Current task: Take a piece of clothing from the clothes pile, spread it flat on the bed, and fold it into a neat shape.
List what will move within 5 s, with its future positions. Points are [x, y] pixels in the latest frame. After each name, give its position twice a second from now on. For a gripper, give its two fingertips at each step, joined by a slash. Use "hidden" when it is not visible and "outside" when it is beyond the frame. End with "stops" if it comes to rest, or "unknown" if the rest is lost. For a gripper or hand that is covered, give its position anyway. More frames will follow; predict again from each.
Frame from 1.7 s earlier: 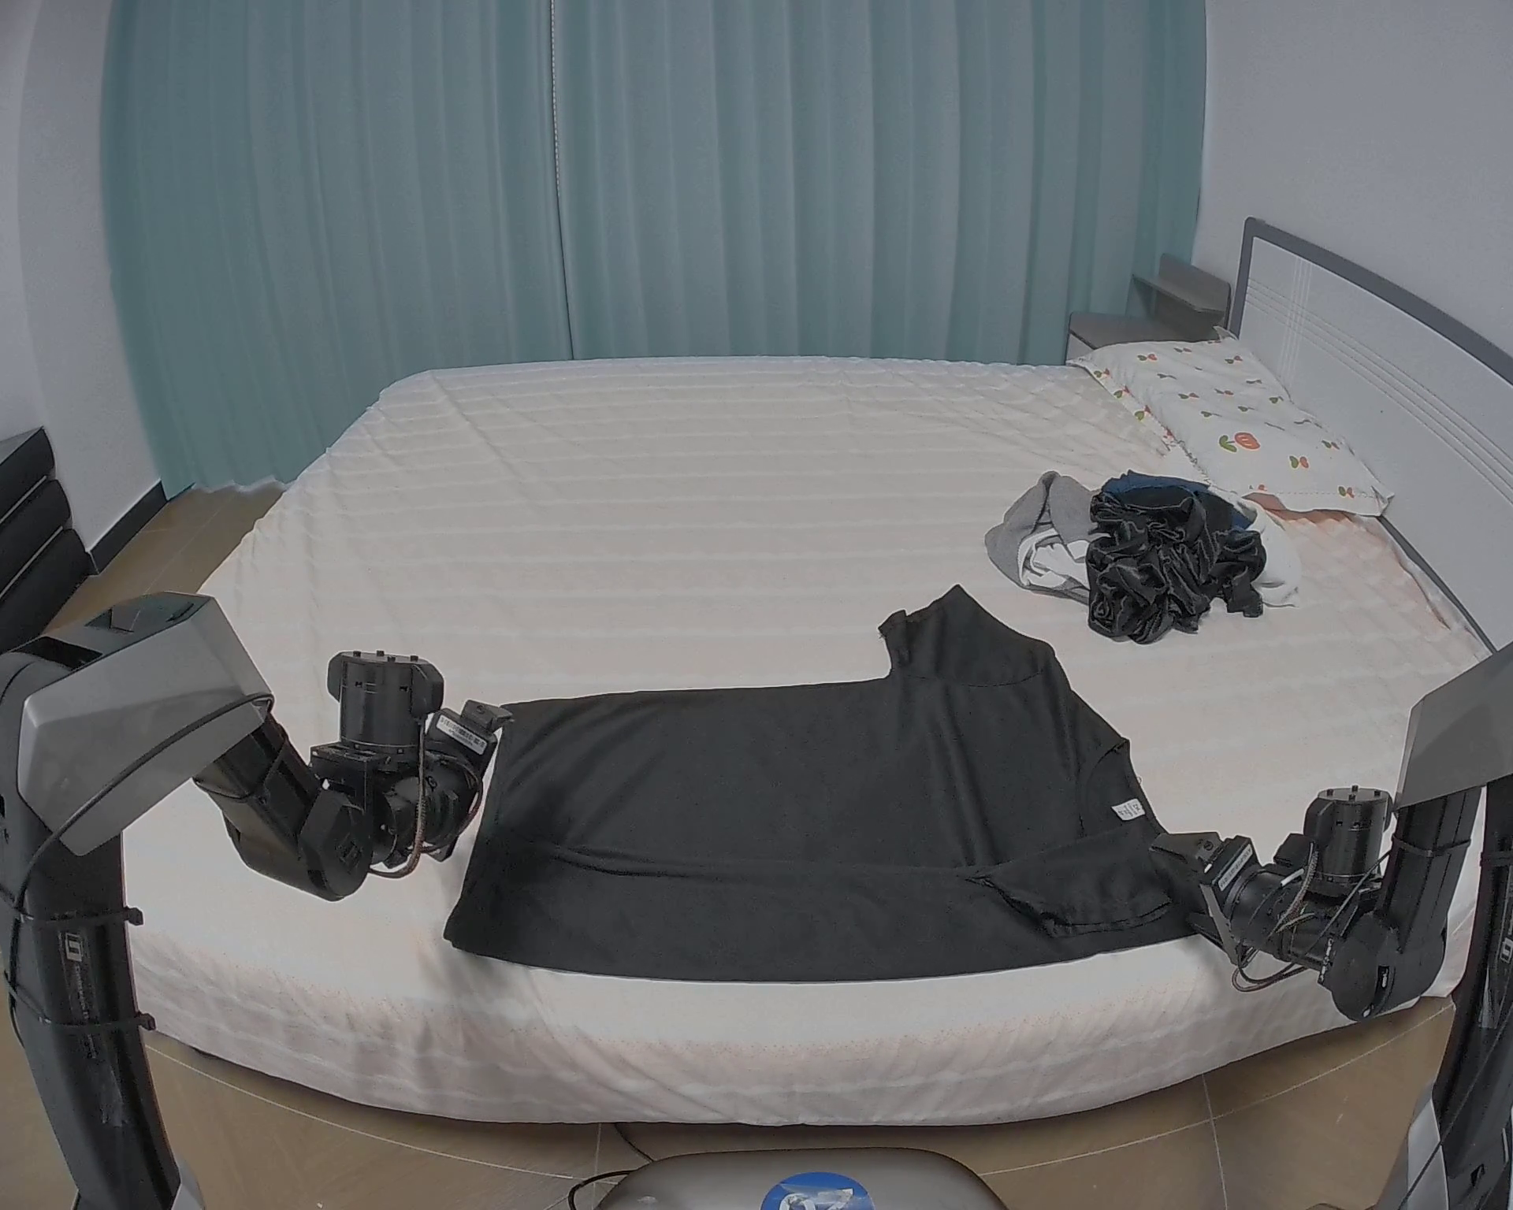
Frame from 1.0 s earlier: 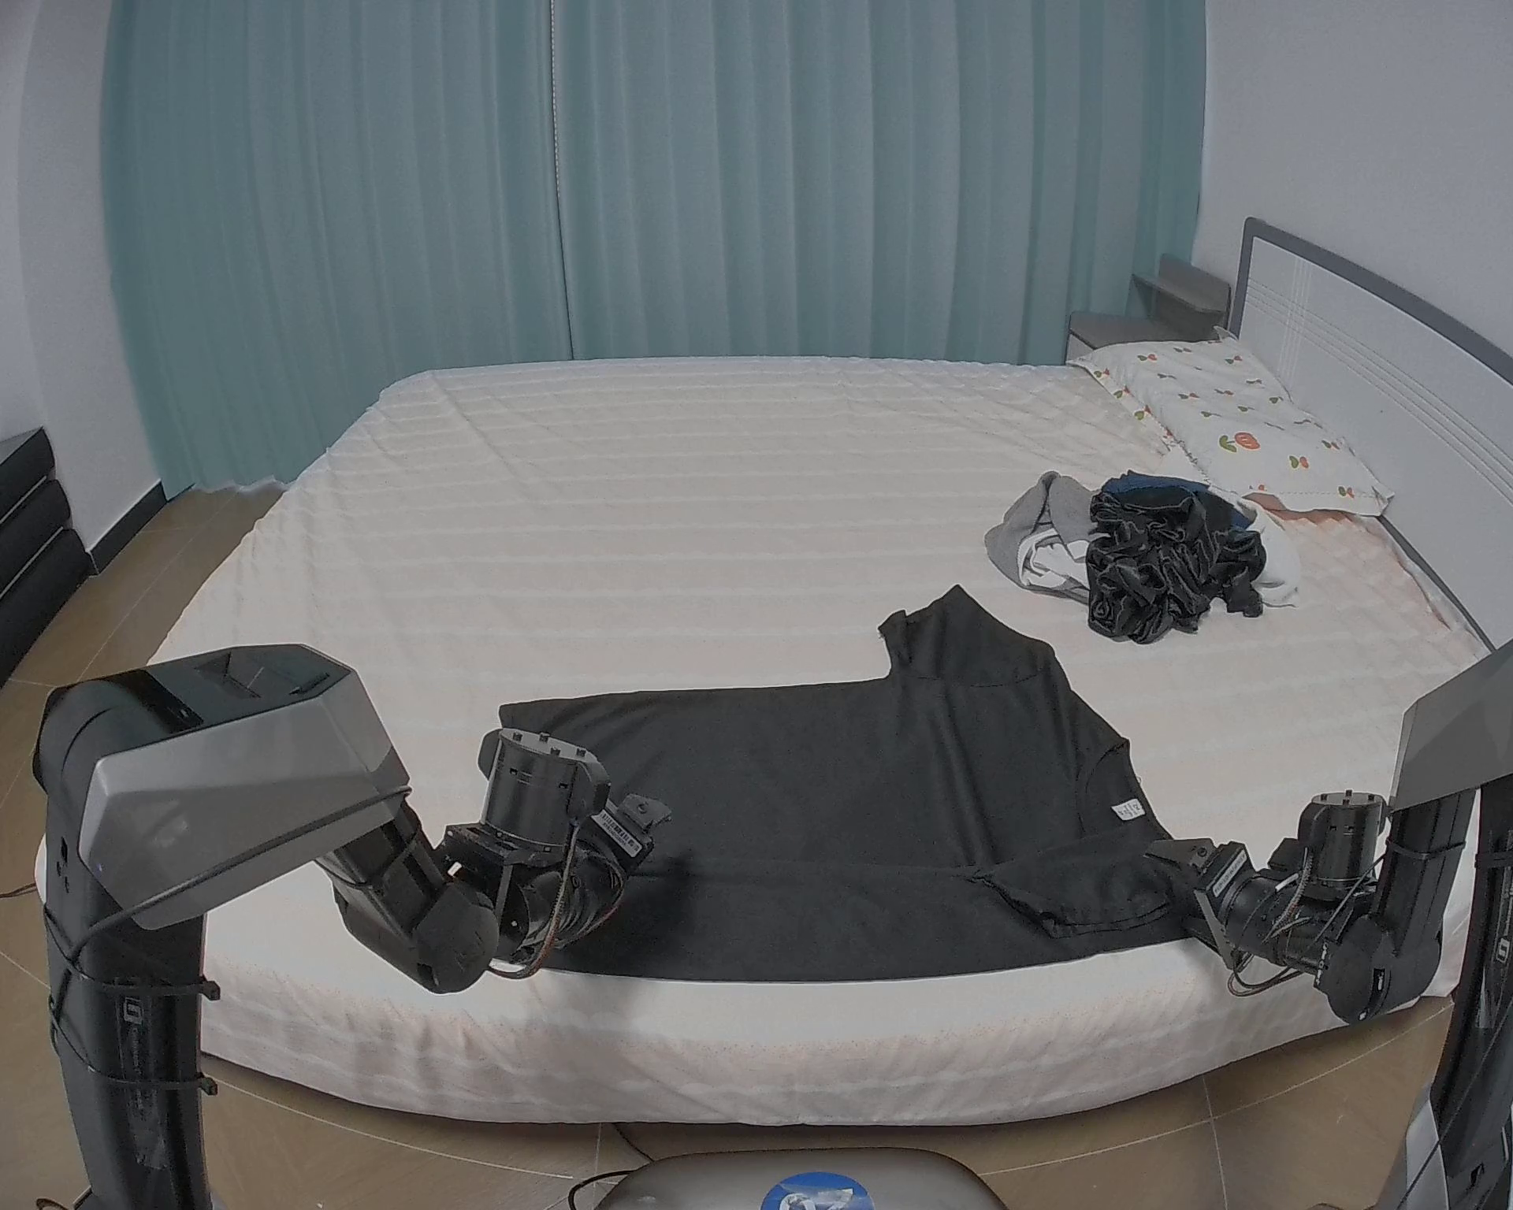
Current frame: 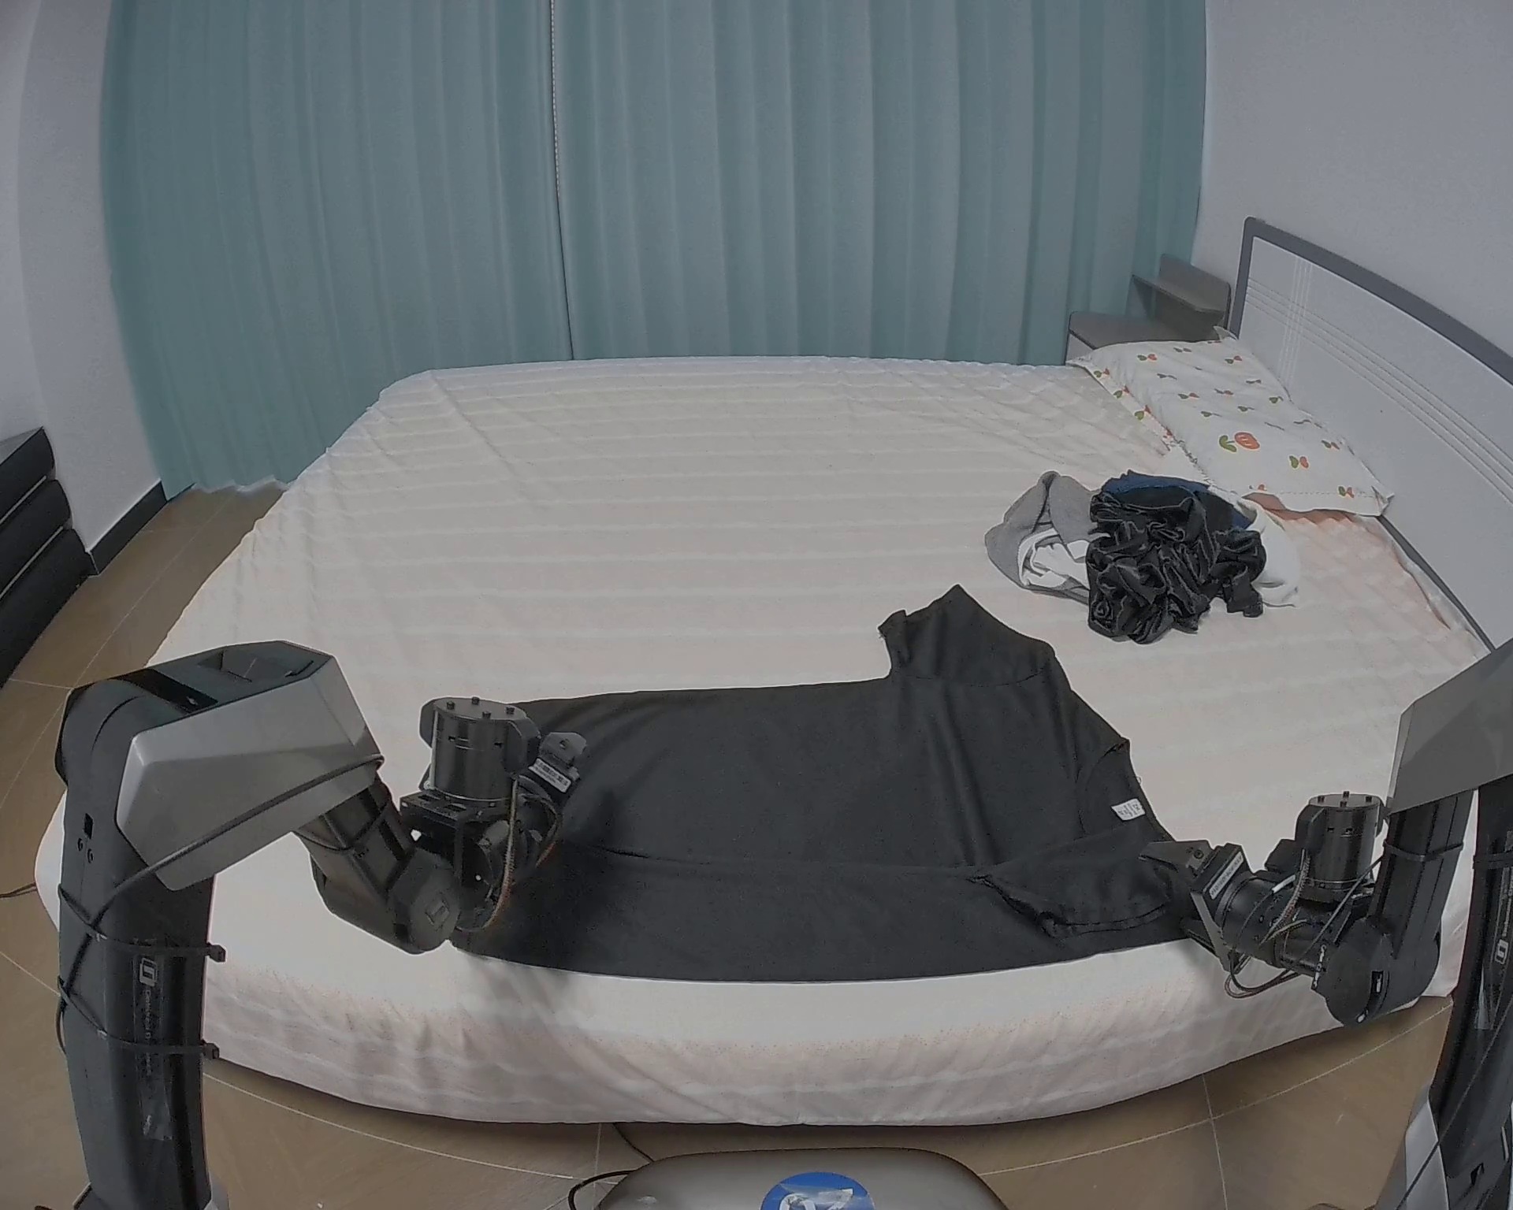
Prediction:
black T-shirt: [837, 820] [837, 820] [837, 820] [837, 820] [837, 822] [838, 823] [842, 848] [847, 888] [848, 897] stops
robot's left gripper: [518, 824]/[568, 739] [458, 832]/[503, 747] [437, 900]/[507, 843] [466, 923]/[470, 921] [445, 945]/[460, 939] [412, 907]/[485, 851] [408, 865]/[470, 795] [444, 897]/[521, 846] [476, 901]/[552, 872] [492, 920]/[567, 901] [491, 935]/[567, 918]
robot's right gripper: [1152, 842]/[1185, 913] [1153, 847]/[1187, 916] [1155, 851]/[1189, 919] [1155, 851]/[1190, 919] [1155, 850]/[1190, 918] [1162, 840]/[1196, 909] [1175, 817]/[1208, 887] [1173, 820]/[1206, 890] [1166, 833]/[1201, 902] stops

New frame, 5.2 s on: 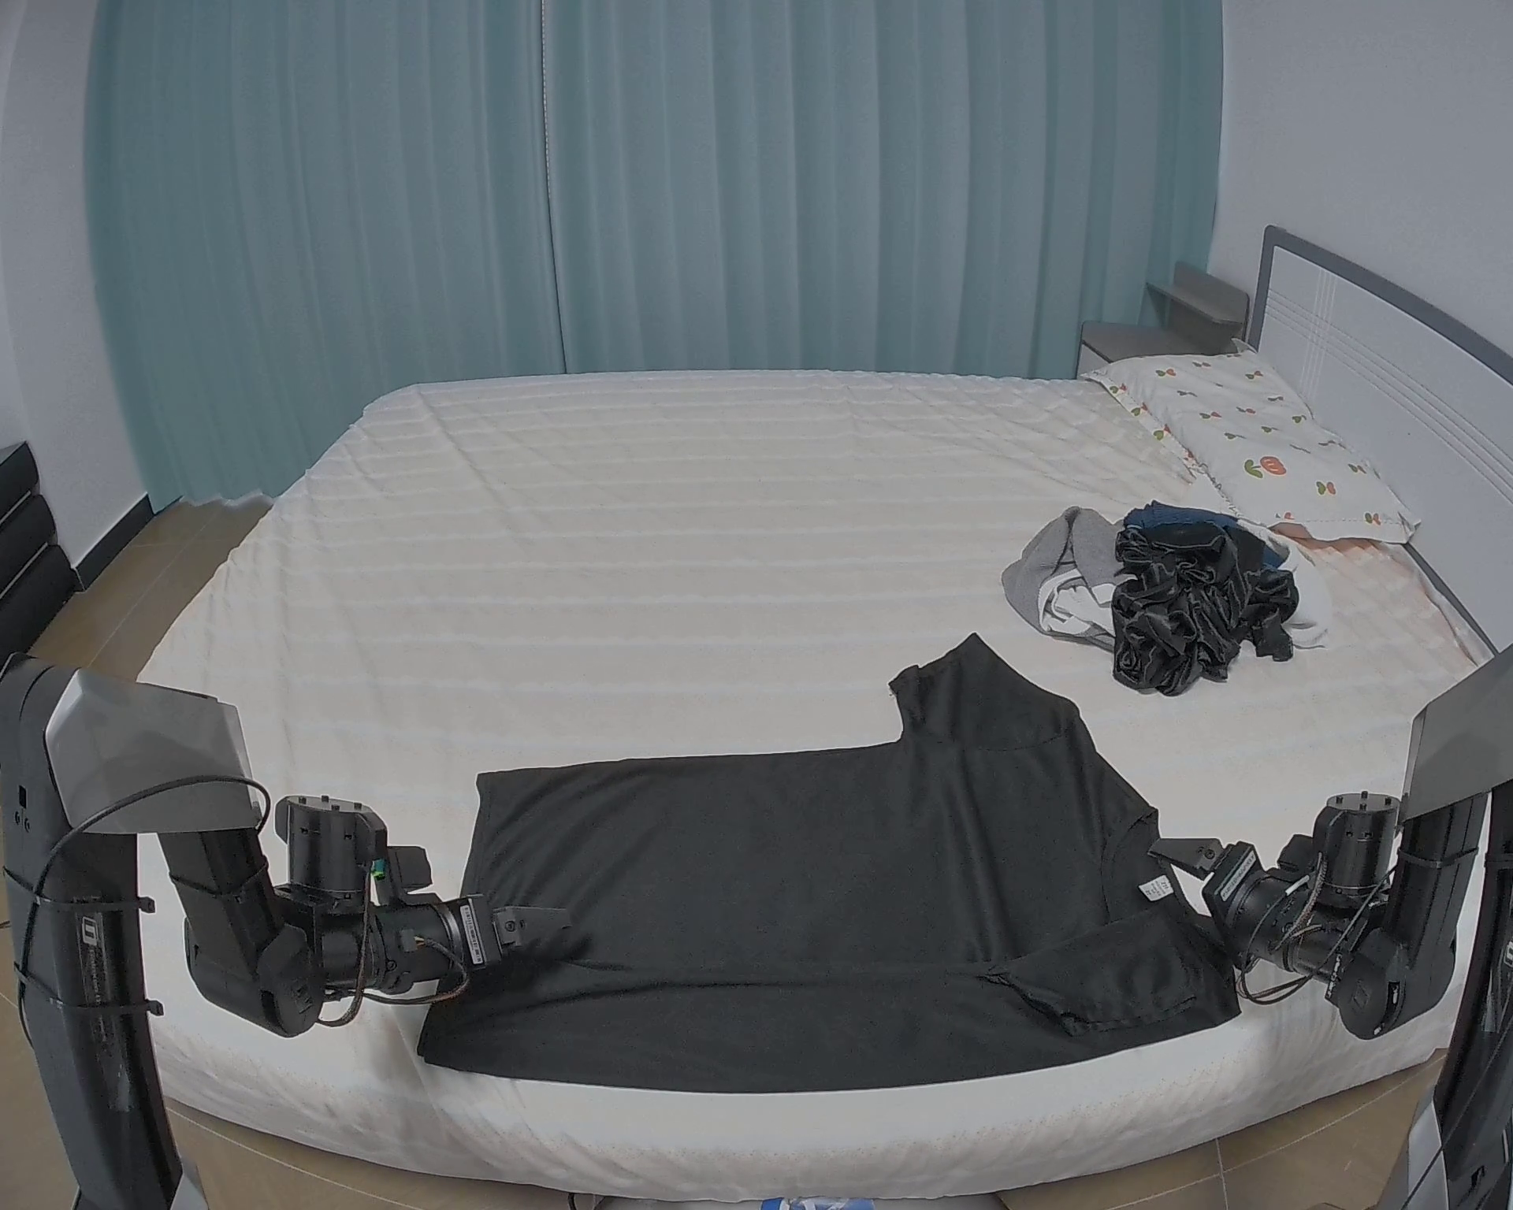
robot's left gripper: [490, 931]/[565, 914] [483, 932]/[559, 922] [502, 939]/[531, 935] [489, 921]/[493, 920] [461, 897]/[466, 896] [456, 894]/[460, 893] [456, 900]/[460, 899] [457, 901]/[461, 901] [458, 906]/[462, 905] [453, 903]/[458, 902] [420, 915]/[493, 896]
robot's right gripper: [1160, 841]/[1195, 910] [1160, 841]/[1195, 909] [1160, 841]/[1195, 910] [1161, 838]/[1196, 907] [1155, 831]/[1201, 885] [1132, 855]/[1184, 889] [1117, 879]/[1171, 905] [1150, 899]/[1153, 900] [1179, 862]/[1181, 864] [1176, 867]/[1178, 869] [1155, 854]/[1195, 897]

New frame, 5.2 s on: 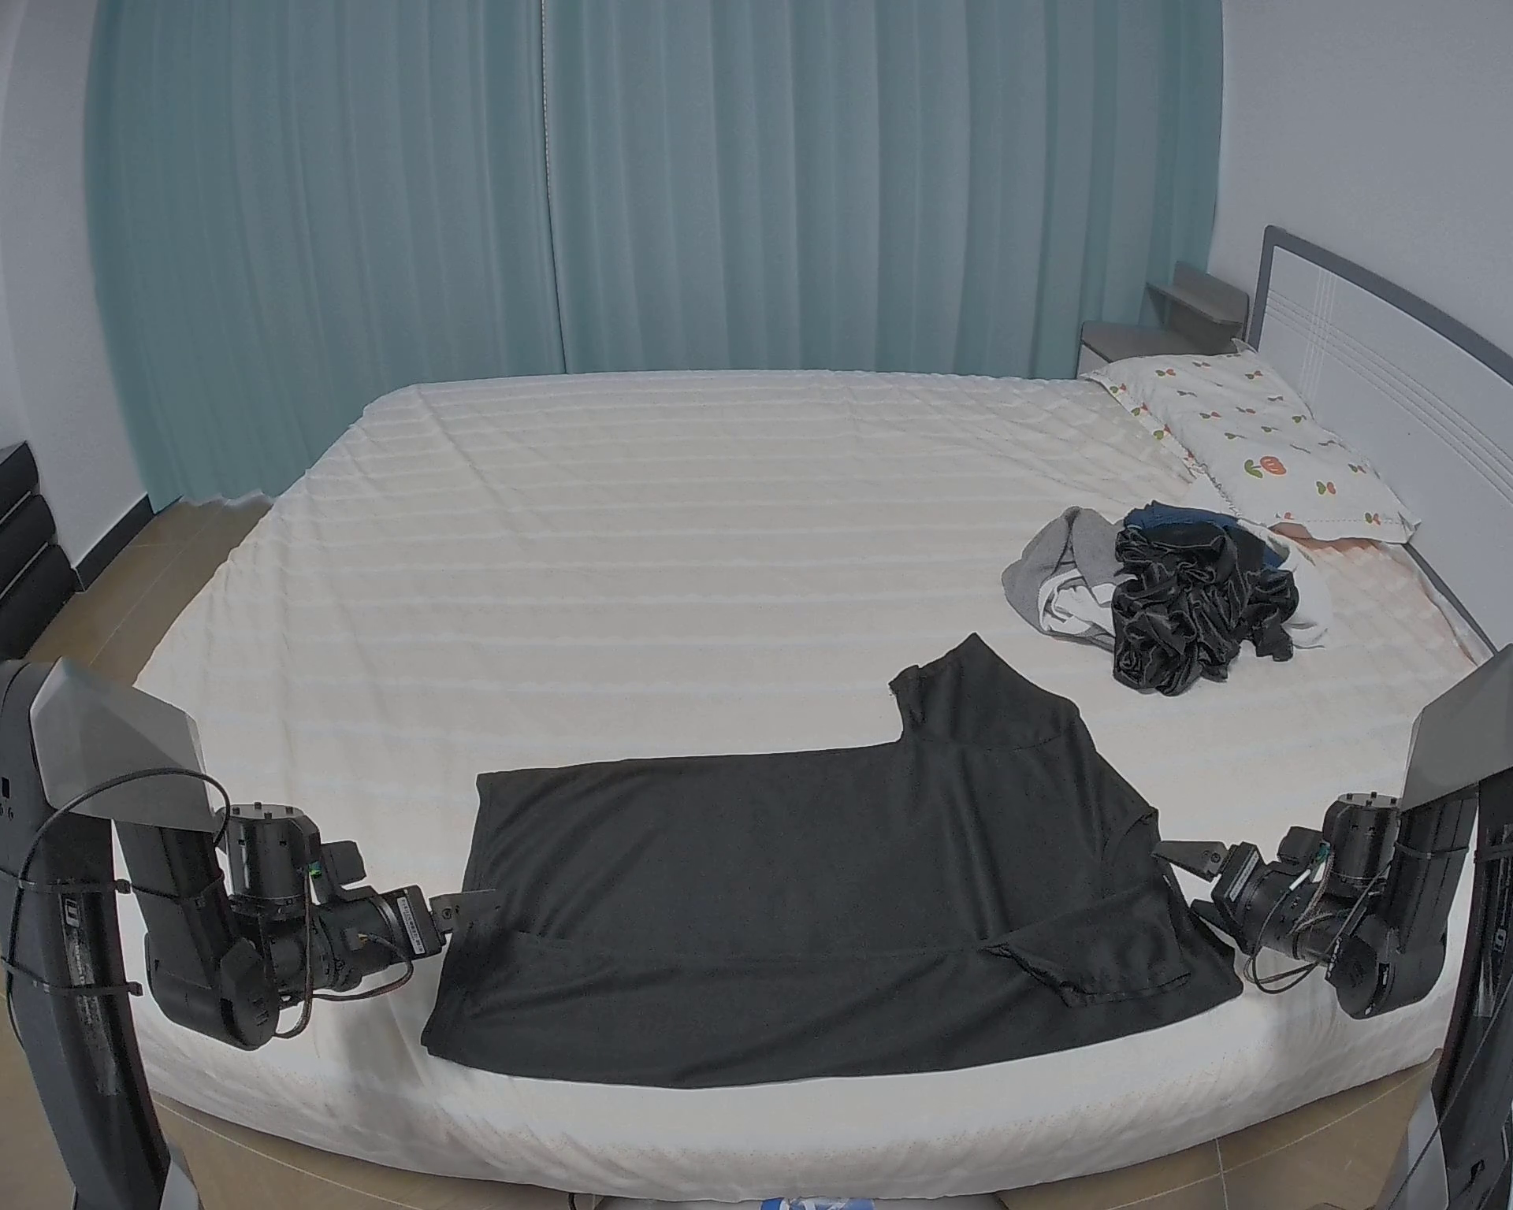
black T-shirt: [849, 893] [846, 865] [839, 858] [820, 882] [801, 905] stops
robot's left gripper: [422, 913]/[495, 895] [423, 906]/[495, 882] [432, 893]/[502, 866] [422, 855]/[484, 810] [399, 802]/[463, 753] [424, 797]/[489, 748] [426, 795]/[492, 751] [453, 792]/[472, 780] [454, 788]/[458, 786] stops
robot's right gripper: [1166, 840]/[1200, 896] [1175, 833]/[1208, 890] [1173, 835]/[1207, 892] [1170, 840]/[1204, 897] [1164, 846]/[1199, 902] [1162, 849]/[1198, 905] [1158, 853]/[1194, 908] [1152, 835]/[1192, 889] [1082, 737]/[1138, 783] [1018, 665]/[1087, 701] [1009, 689]/[1056, 712]

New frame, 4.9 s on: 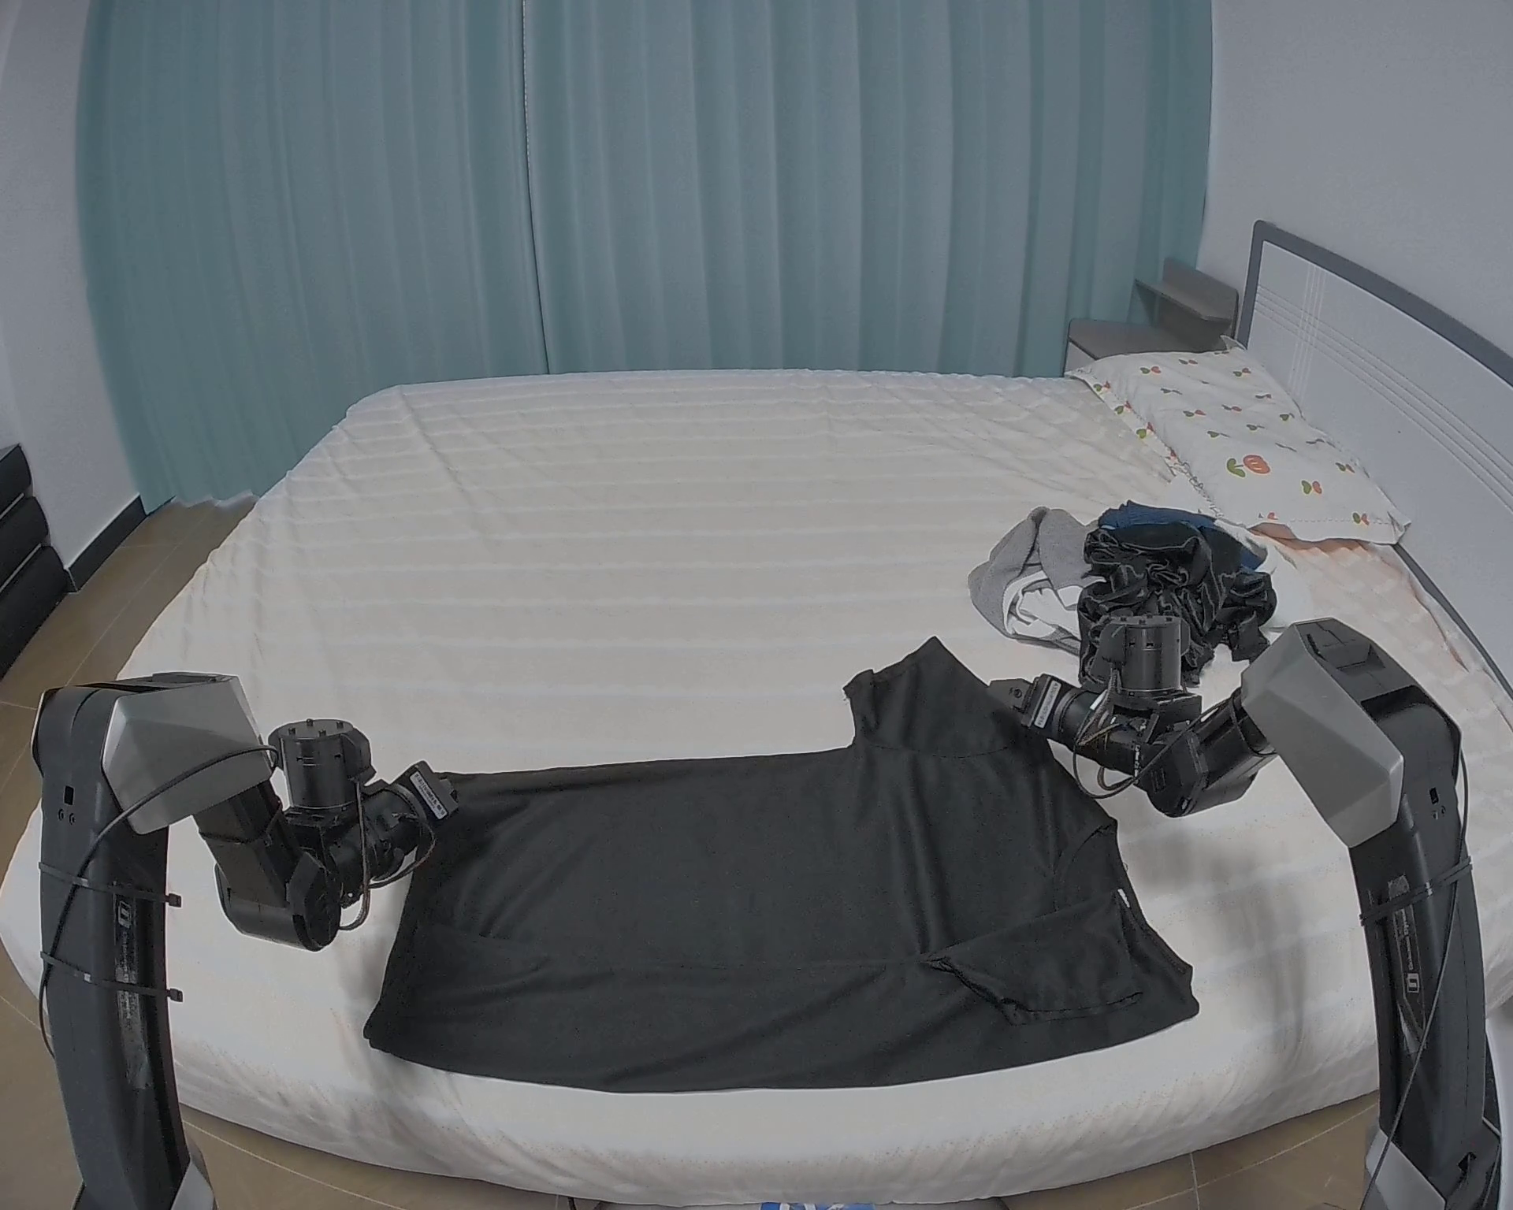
black T-shirt: [797, 900] [795, 896] [793, 893] [787, 893] [783, 903] [780, 898] [778, 899] [780, 916] [783, 932] stops
robot's left gripper: [445, 788]/[449, 785] [443, 785]/[447, 782] [425, 762]/[429, 759] [416, 759]/[420, 756] [411, 767]/[415, 764] [402, 748]/[406, 745] [404, 749]/[408, 746] [412, 781]/[416, 780] [404, 850]/[408, 850] [409, 904]/[413, 906] [402, 911]/[428, 921]
robot's right gripper: [1000, 681]/[1066, 713] [1034, 698]/[1038, 700] [1052, 680]/[1056, 682] [1069, 690]/[1073, 693] [1091, 711]/[1094, 713] [1096, 694]/[1099, 696] [1092, 698]/[1096, 700] [1101, 738]/[1104, 740] [1107, 798]/[1111, 799] [1108, 856]/[1111, 857] [1095, 876]/[1115, 882]

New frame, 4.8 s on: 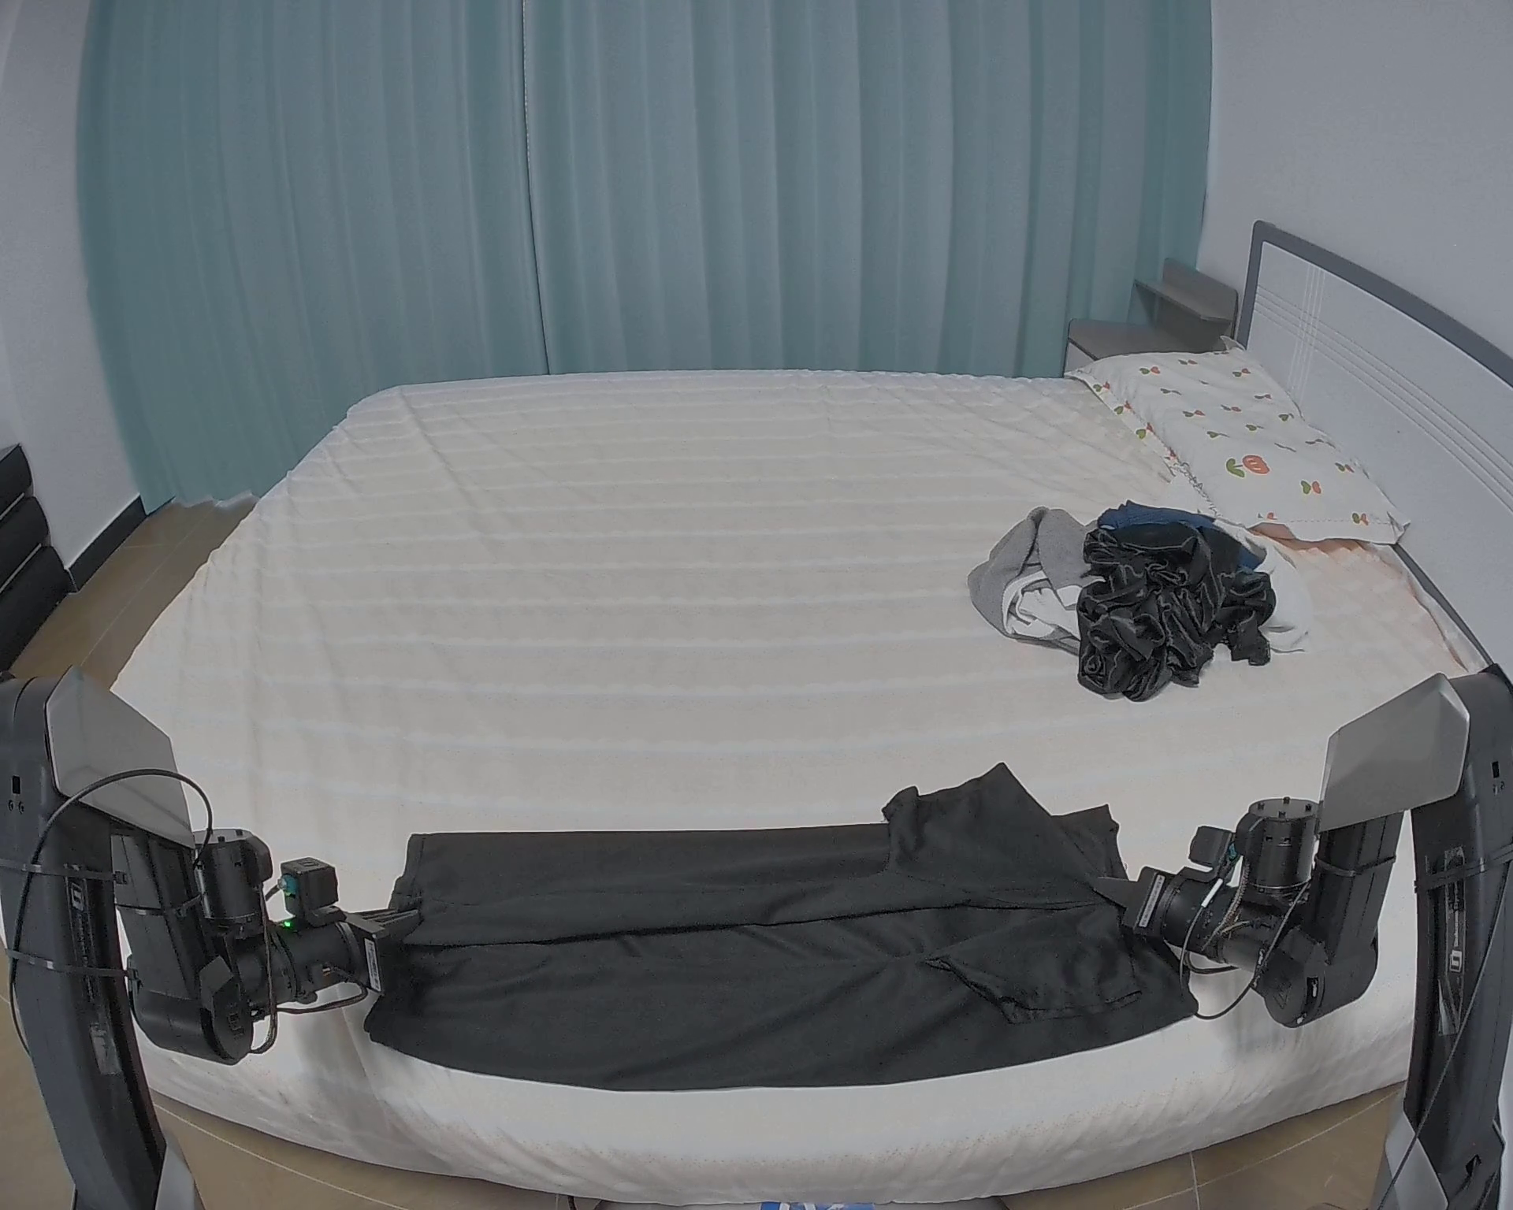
robot's left gripper: [411, 913]/[416, 914] [373, 892]/[451, 921] [370, 843]/[439, 819] [405, 825]/[470, 777] [406, 850]/[472, 802] [424, 829]/[428, 826] [422, 829]/[425, 826] [413, 821]/[417, 818] [412, 817]/[418, 811] [385, 838]/[439, 780] [387, 836]/[437, 775]
robot's right gripper: [1104, 876]/[1107, 877] [1090, 838]/[1145, 866] [1101, 777]/[1145, 827] [1081, 755]/[1125, 814] [1089, 768]/[1132, 827] [1086, 768]/[1130, 826] [1090, 790]/[1104, 808] [1117, 773]/[1120, 777] [1117, 775]/[1121, 781] [1083, 737]/[1129, 789] [1032, 792]/[1092, 820]

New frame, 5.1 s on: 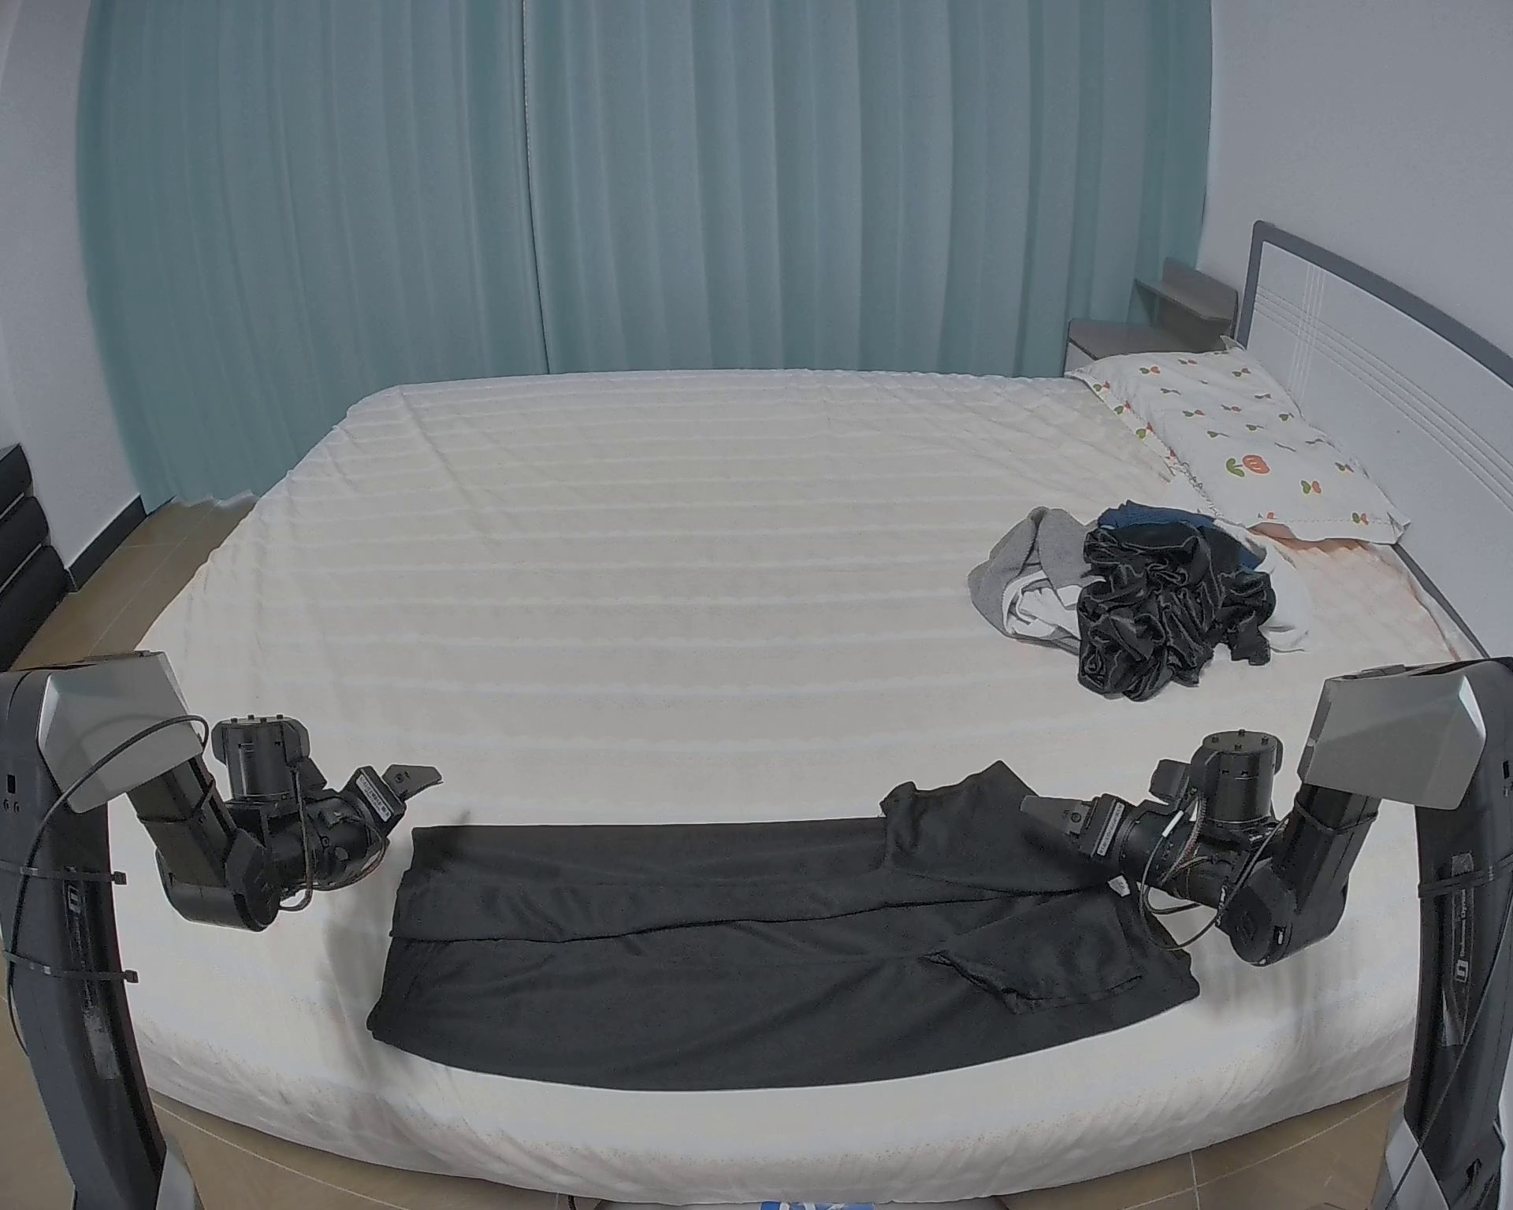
robot's left gripper: [387, 836]/[437, 775] [387, 835]/[437, 774] [385, 835]/[436, 775] [385, 835]/[436, 775] [385, 836]/[436, 775] [384, 836]/[436, 777] [382, 835]/[435, 777] [362, 802]/[420, 745] [373, 874]/[437, 807] [379, 928]/[446, 855] [400, 941]/[469, 869]
robot's right gripper: [1029, 795]/[1090, 823] [1066, 826]/[1070, 828] [1090, 837]/[1094, 838] [1041, 804]/[1096, 829] [1055, 824]/[1073, 831] [1083, 832]/[1086, 833] [1095, 856]/[1098, 857] [1081, 859]/[1123, 872] [1098, 825]/[1154, 872] [1082, 846]/[1140, 902] [1061, 854]/[1120, 912]

